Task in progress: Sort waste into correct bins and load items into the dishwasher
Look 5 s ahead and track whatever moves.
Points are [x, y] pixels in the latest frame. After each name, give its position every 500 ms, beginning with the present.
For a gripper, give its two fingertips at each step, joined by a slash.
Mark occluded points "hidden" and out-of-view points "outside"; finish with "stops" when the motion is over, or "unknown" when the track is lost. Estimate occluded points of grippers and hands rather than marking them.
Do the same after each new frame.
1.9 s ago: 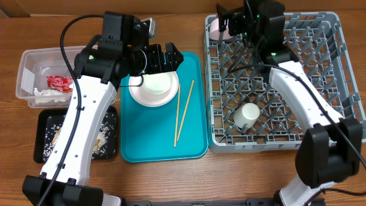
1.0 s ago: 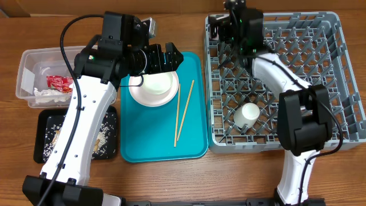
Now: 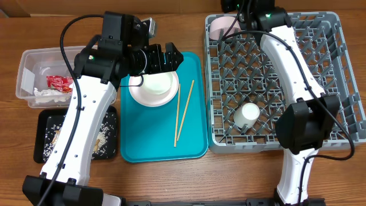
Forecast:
pink bowl: [224, 29] [224, 29] [224, 29] [230, 33] stops
robot's left gripper: [156, 63]/[182, 58] [156, 63]/[182, 57] [156, 63]/[182, 58] [156, 63]/[182, 58] [156, 63]/[182, 58] [156, 63]/[182, 58] [156, 63]/[182, 58] [156, 63]/[182, 58] [156, 63]/[182, 57] [139, 68]/[168, 62] [133, 73]/[152, 69]
robot's right gripper: outside [218, 5]/[218, 5] [221, 14]/[221, 14] [225, 21]/[225, 21] [236, 12]/[236, 12] [234, 21]/[234, 21] [234, 36]/[234, 36] [236, 34]/[236, 34] [231, 50]/[240, 49] [227, 62]/[244, 60] [228, 65]/[245, 63]

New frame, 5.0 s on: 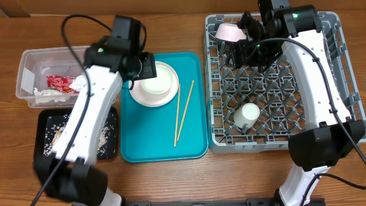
white bowl: [157, 80] [157, 80] [157, 80] [157, 79] [157, 70] [178, 63] [189, 65] [192, 68] stops
robot's left gripper: [133, 73]/[152, 69] [138, 83]/[155, 80] [136, 86]/[150, 82] [141, 84]/[145, 83] [141, 77]/[141, 77] [158, 65]/[158, 65] [172, 67]/[172, 67] stops
robot's right gripper: [228, 65]/[245, 63] [227, 65]/[245, 63] [227, 65]/[245, 63] [227, 65]/[245, 63] [225, 65]/[248, 63] [223, 65]/[243, 64] [211, 69]/[225, 66] [200, 70]/[210, 66] [207, 62]/[213, 60] [209, 66]/[214, 64] [212, 65]/[212, 65]

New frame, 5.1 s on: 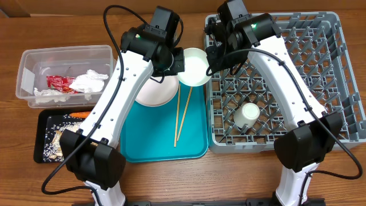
white bowl: [193, 68] [195, 67] hidden hidden hidden [278, 46] [275, 51] [267, 55] [256, 53] [260, 58] [261, 58]
robot's left gripper: [174, 68]/[174, 68] [171, 68]/[184, 66] [155, 65]/[169, 62] [147, 64]/[162, 61] [143, 62]/[159, 60] [143, 63]/[159, 60] [143, 63]/[159, 61] stops
robot's right gripper: [212, 65]/[212, 65] [212, 64]/[212, 64] [250, 47]/[250, 47] [289, 46]/[289, 46] [292, 50]/[292, 50] [287, 49]/[287, 49] [279, 52]/[280, 52] [276, 57]/[276, 57] [262, 49]/[262, 49] [265, 54]/[265, 54] [266, 54]/[266, 54]

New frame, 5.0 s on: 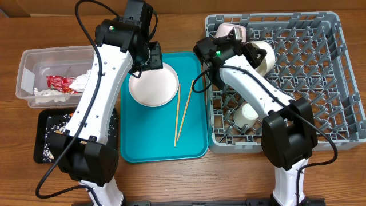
white bowl: [261, 58] [254, 57] [244, 64] [240, 70] hidden [236, 74] [233, 78] stops
robot's left gripper: [142, 66]/[158, 63] [142, 66]/[158, 63] [141, 66]/[158, 64] [140, 68]/[159, 65] [139, 68]/[160, 65] [139, 68]/[159, 65] [139, 70]/[159, 66] [135, 69]/[157, 65] [138, 82]/[152, 80] [134, 87]/[148, 83] [128, 80]/[143, 78]
robot's right gripper: [266, 54]/[266, 54] [261, 56]/[261, 56] [249, 67]/[260, 57] [232, 79]/[250, 61] [224, 70]/[246, 61] [248, 56]/[249, 56] [243, 74]/[243, 74] [244, 67]/[245, 67] [239, 70]/[249, 70] [231, 70]/[257, 71] [231, 70]/[257, 71]

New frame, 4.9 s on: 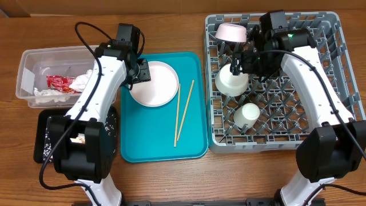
pink plate: [153, 84] [153, 84] [153, 84] [153, 84] [153, 84] [157, 83] [157, 75] [162, 66] [172, 65] [181, 67] [185, 67]
robot's left gripper: [129, 79]/[144, 76] [128, 88]/[143, 87] [129, 91]/[143, 89] [128, 88]/[146, 86] [127, 87]/[147, 85] [135, 86]/[137, 86] [134, 77]/[134, 77] [133, 63]/[133, 63] [152, 65]/[152, 65] [156, 67]/[156, 67] [158, 66]/[158, 66]
robot's right gripper: [231, 70]/[257, 71] [231, 70]/[257, 71] [231, 70]/[257, 71] [231, 70]/[257, 71] [231, 70]/[257, 71] [231, 70]/[257, 71] [231, 70]/[257, 71] [231, 70]/[257, 71] [231, 70]/[257, 71] [226, 64]/[251, 65] [217, 62]/[233, 63]

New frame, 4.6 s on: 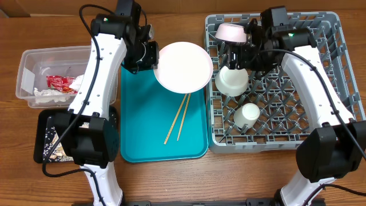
pink plate: [183, 68] [186, 67] [189, 67] [188, 69] [189, 66] [203, 51] [224, 32] [259, 36] [279, 38] [281, 41] [278, 45]
robot's left gripper: [156, 67]/[156, 67] [160, 65]/[160, 64] [165, 65]/[165, 65] [162, 66]/[163, 65] [157, 67]/[174, 63] [151, 67]/[177, 63] stops
robot's right gripper: [224, 62]/[248, 63] [216, 62]/[231, 62] [208, 68]/[215, 68] [214, 67]/[214, 67] [215, 62]/[215, 62] [224, 53]/[224, 53] [252, 31]/[252, 31] [292, 36]/[292, 36] [312, 37]/[312, 37] [309, 35]/[309, 35] [305, 38]/[305, 38]

